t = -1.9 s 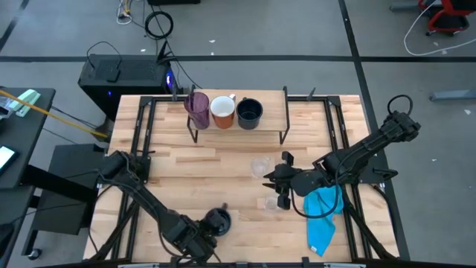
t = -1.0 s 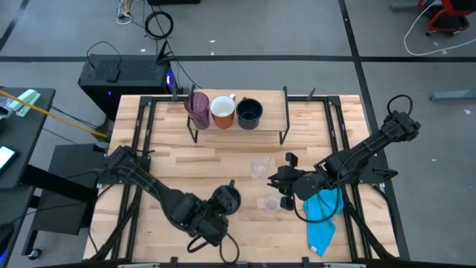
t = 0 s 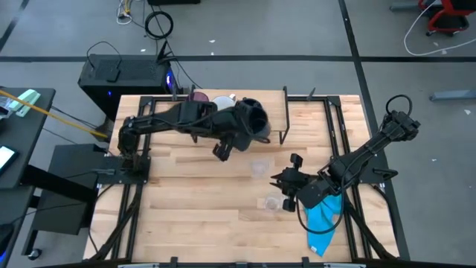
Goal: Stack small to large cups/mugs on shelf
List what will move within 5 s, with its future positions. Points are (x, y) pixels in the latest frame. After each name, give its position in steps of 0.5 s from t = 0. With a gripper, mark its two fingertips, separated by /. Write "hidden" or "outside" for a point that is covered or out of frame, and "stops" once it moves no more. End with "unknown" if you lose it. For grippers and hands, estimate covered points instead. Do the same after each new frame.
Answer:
navy blue mug: (256, 121) (260, 86) (255, 68) (257, 69) (251, 61) (248, 68) (248, 72) (245, 71) (242, 82) (238, 101) (235, 120)
robot's left gripper: (248, 133)/(247, 134) (252, 97)/(252, 98) (247, 77)/(247, 78) (248, 79)/(247, 80) (241, 73)/(241, 74) (240, 79)/(240, 81) (239, 82)/(238, 84) (236, 84)/(236, 85) (235, 82)/(234, 84) (233, 84)/(232, 85) (226, 129)/(225, 130)
robot's right gripper: (270, 183)/(271, 178) (268, 175)/(270, 170) (270, 144)/(271, 141) (262, 127)/(264, 123) (253, 130)/(254, 126) (248, 135)/(248, 132) (244, 131)/(244, 129) (243, 127)/(244, 125) (246, 121)/(246, 120) (247, 123)/(248, 122) (263, 131)/(264, 129)

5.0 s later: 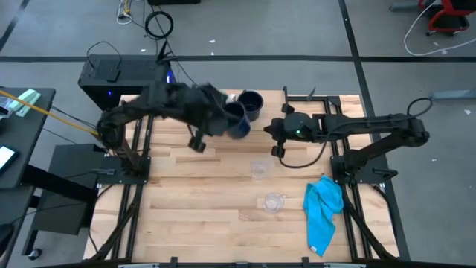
navy blue mug: (235, 120) (225, 156) (225, 164) (225, 169) stops
robot's left gripper: (226, 129)/(225, 130) (221, 169)/(220, 170) (222, 180)/(221, 181) (222, 180)/(221, 183) (222, 178)/(219, 184) (220, 165)/(216, 177) (212, 153)/(210, 164) (211, 151)/(209, 161) (208, 148)/(207, 158) stops
robot's right gripper: (263, 131)/(264, 129) (268, 129)/(269, 128) (268, 129)/(268, 128) (268, 129)/(268, 128) (268, 130)/(268, 128) (249, 131)/(250, 128) (247, 124)/(247, 123) (248, 120)/(248, 119) (248, 117)/(248, 116) stops

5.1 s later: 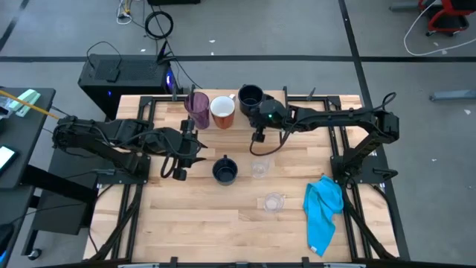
robot's left gripper: (208, 148)/(206, 158) (208, 148)/(206, 158) (208, 148)/(206, 158) (206, 149)/(205, 159) (204, 153)/(202, 163) (203, 152)/(201, 161) (206, 161)/(205, 168) (220, 171)/(218, 181) (229, 174)/(228, 184) stops
robot's right gripper: (248, 116)/(248, 115) (249, 113)/(250, 112) (249, 113)/(249, 112) (246, 134)/(246, 132) (241, 146)/(242, 140) (235, 156)/(235, 149) (231, 175)/(230, 167) (249, 161)/(249, 153) (262, 142)/(263, 134) (275, 138)/(276, 131) (276, 137)/(277, 130)

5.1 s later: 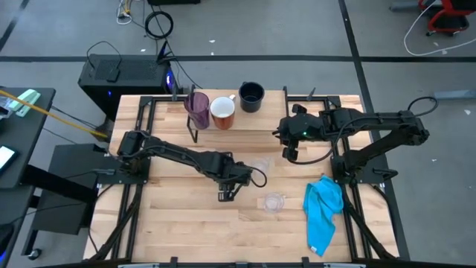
navy blue mug: hidden hidden hidden (239, 157) (251, 142) (256, 131) (257, 126) (257, 125) stops
robot's left gripper: (231, 176)/(231, 183) (231, 178)/(231, 182) (227, 177)/(227, 178) (230, 172)/(229, 173) (242, 149)/(241, 150) (247, 139)/(246, 140) (247, 133)/(246, 133) (248, 132)/(247, 133) (248, 132)/(247, 132) (248, 131)/(247, 132) (254, 128)/(246, 136)
robot's right gripper: (276, 137)/(277, 130) (276, 137)/(278, 130) (278, 138)/(280, 131) (290, 136)/(292, 129) (292, 141)/(294, 134) (284, 144)/(285, 137) (279, 130)/(281, 121) (273, 127)/(274, 118) (270, 127)/(270, 123) stops

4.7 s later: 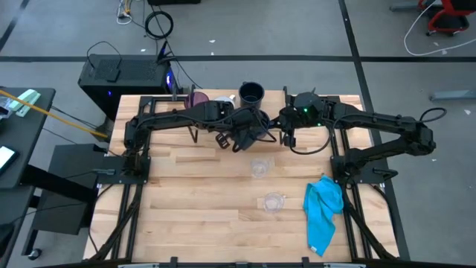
navy blue mug: (257, 124) (257, 120) (255, 120) (253, 119) (249, 119) (248, 119) (250, 117) stops
robot's left gripper: (251, 129)/(247, 133) (254, 129)/(245, 137) (242, 126)/(239, 138) (230, 129)/(229, 139) (230, 131)/(228, 140) stops
robot's right gripper: (270, 125)/(270, 122) (270, 122)/(270, 119) (266, 123)/(266, 120) (264, 123)/(265, 121) (258, 122)/(259, 120) (261, 122)/(261, 119) (262, 119)/(262, 117) stops

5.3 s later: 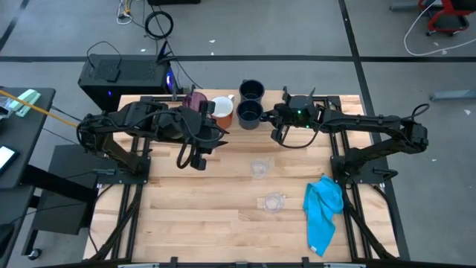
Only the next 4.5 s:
robot's right gripper: (262, 117)/(263, 114) (261, 117)/(263, 113) (261, 119)/(263, 111) (261, 120)/(264, 110) (264, 121)/(269, 107) (267, 153)/(267, 140) (259, 175)/(258, 164) (255, 178)/(255, 169) (255, 175)/(256, 169) (256, 172)/(256, 172)

